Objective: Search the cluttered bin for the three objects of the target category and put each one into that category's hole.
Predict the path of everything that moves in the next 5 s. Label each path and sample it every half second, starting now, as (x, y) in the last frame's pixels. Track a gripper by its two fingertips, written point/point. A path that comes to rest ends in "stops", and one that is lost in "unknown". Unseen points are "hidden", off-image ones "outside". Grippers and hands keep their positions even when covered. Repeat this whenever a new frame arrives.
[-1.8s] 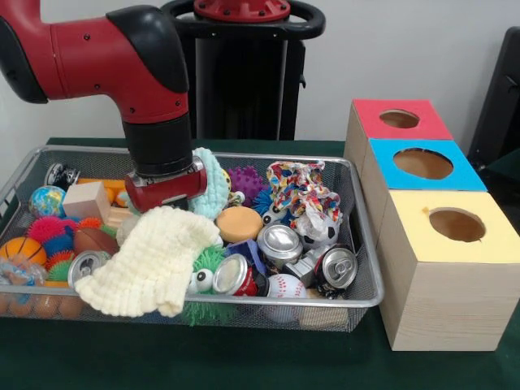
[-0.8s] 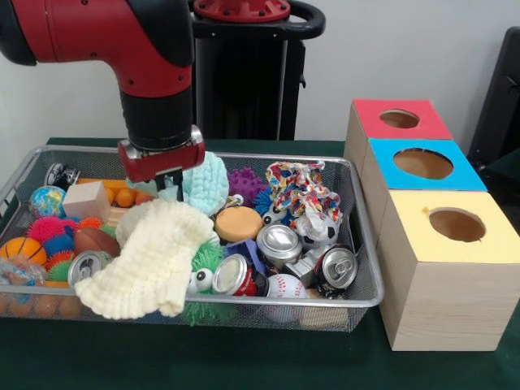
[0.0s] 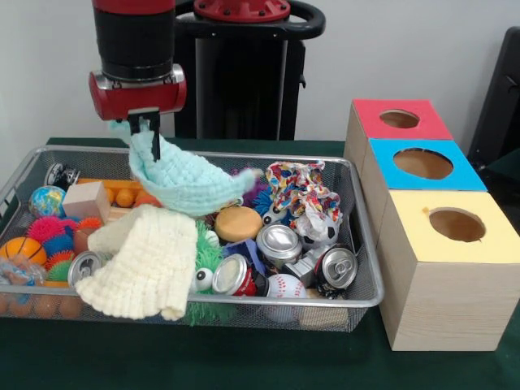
mint green cloth: (184, 179) (180, 165) (187, 155) (216, 180) (237, 193) (244, 198) (238, 201) (231, 201) (221, 202) (215, 206) (212, 200)
gripper: (143, 161)/(143, 161) (146, 135)/(146, 135) (161, 114)/(161, 114) (204, 143)/(204, 143) (263, 180)/(263, 180) (269, 190)/(269, 190) (269, 194)/(247, 203) (265, 195)/(242, 203) (248, 198)/(223, 206) (238, 209)/(211, 218) (223, 200)/(194, 208)

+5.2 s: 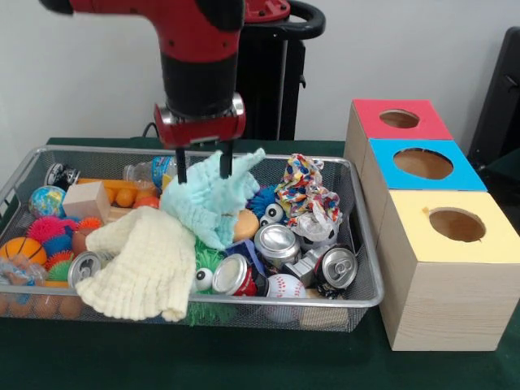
cream cloth: (142, 264) (142, 264) (142, 264) (142, 264) (142, 264) (142, 264) (141, 264) (131, 260) (130, 262) (128, 262) (135, 259)
gripper: (216, 174)/(186, 180) (207, 117)/(173, 119) (182, 136)/(148, 139) (189, 185)/(156, 190) (211, 233)/(178, 240) (208, 251)/(174, 257) (187, 260)/(152, 265) (154, 269)/(120, 274) (149, 304)/(117, 312) (150, 306)/(121, 316) (143, 294)/(143, 295)

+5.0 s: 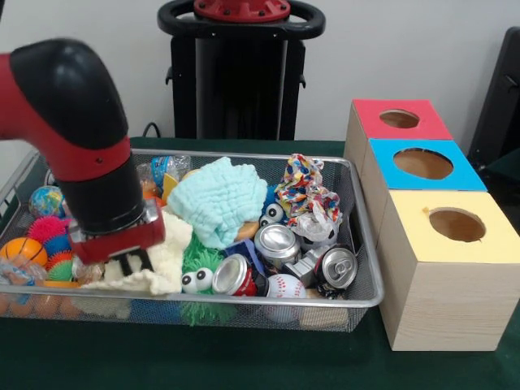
mint green cloth: (217, 201) (217, 201) (217, 201) (217, 201) (217, 201) (219, 201) (223, 201) (224, 200) (225, 199) stops
cream cloth: (135, 259) (141, 216) (133, 138) (143, 101) (159, 126) (193, 233) (193, 240) (188, 245) (185, 249) (198, 242) (195, 243)
blue rubber strand ball: (153, 298) (151, 241) (144, 169) (154, 132) (167, 153) (203, 264) (180, 266) (172, 266) (169, 266) (178, 256) (176, 255)
gripper: (146, 286)/(145, 286) (151, 201)/(150, 202) (144, 129)/(144, 129) (155, 99)/(154, 99) (174, 141)/(173, 141) (208, 247)/(207, 247) (215, 271)/(187, 278) (207, 282)/(177, 288) (215, 272)/(183, 277) (218, 222)/(187, 228) (208, 146)/(174, 152)

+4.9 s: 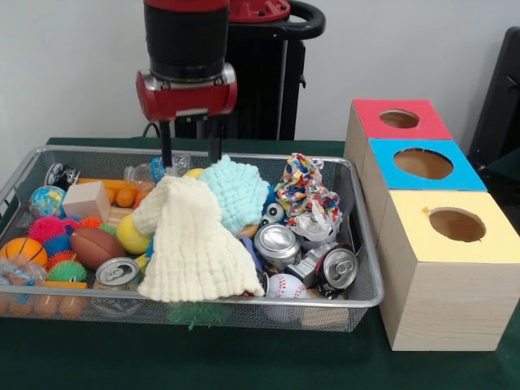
crushed black can: (62, 177) (62, 177) (62, 177) (62, 177) (62, 177) (62, 177) (62, 177) (62, 177) (62, 177) (68, 177) (85, 178)
gripper: (204, 161)/(171, 167) (242, 162)/(208, 171) (260, 181)/(228, 192) (165, 178)/(130, 186) (45, 158)/(11, 160) (42, 195)/(10, 196) (90, 196)/(60, 199) (91, 187)/(63, 190) (63, 176)/(36, 178) (90, 170)/(63, 172) (113, 174)/(88, 177)

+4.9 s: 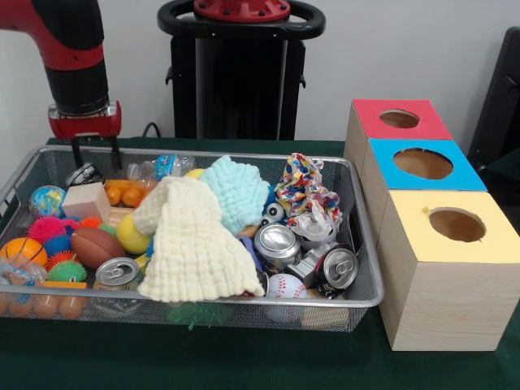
wooden cube: (87, 203) (89, 206) (89, 206) (93, 210) (95, 212) (95, 212) (94, 212) (92, 212) (94, 209) (98, 205) (99, 204)
crushed black can: (84, 178) (90, 180) (90, 180) (103, 186) (112, 191) (114, 192) (115, 193) (112, 189) (105, 172) (116, 171) (121, 172)
clear plastic water bottle: (162, 169) (166, 168) (166, 168) (170, 171) stops
gripper: (111, 169)/(86, 172) (114, 179)/(89, 182) (114, 179)/(89, 182) (120, 183)/(95, 187) (131, 192)/(106, 197) (132, 193)/(106, 199) (132, 193)/(107, 199) (133, 187)/(106, 193) (121, 173)/(94, 179) (114, 171)/(85, 176) (116, 173)/(87, 178)

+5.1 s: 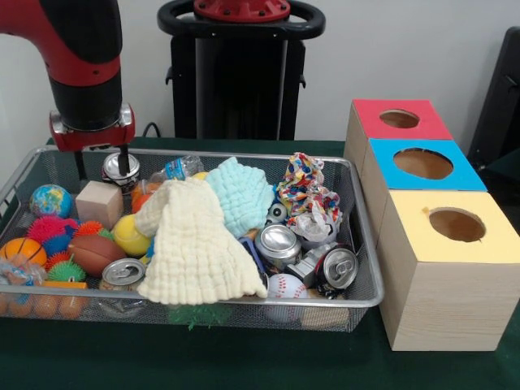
crushed black can: (121, 172) (122, 173) (123, 175) (123, 175) (123, 175) (123, 175) (125, 175) (127, 174) (140, 174) (147, 173) (147, 173)
clear plastic water bottle: (173, 172) (175, 171) (176, 170) (176, 170) (176, 170) (176, 170) (176, 170) (177, 170) (187, 168) (194, 166) (194, 165)
gripper: (117, 175)/(88, 180) (125, 201)/(97, 207) (133, 227)/(107, 233) (132, 228)/(105, 234) (125, 216)/(97, 222) (113, 215)/(85, 220) (98, 230)/(71, 233) (99, 229)/(72, 233) (111, 221)/(84, 224) (122, 211)/(95, 215) (117, 211)/(99, 214)

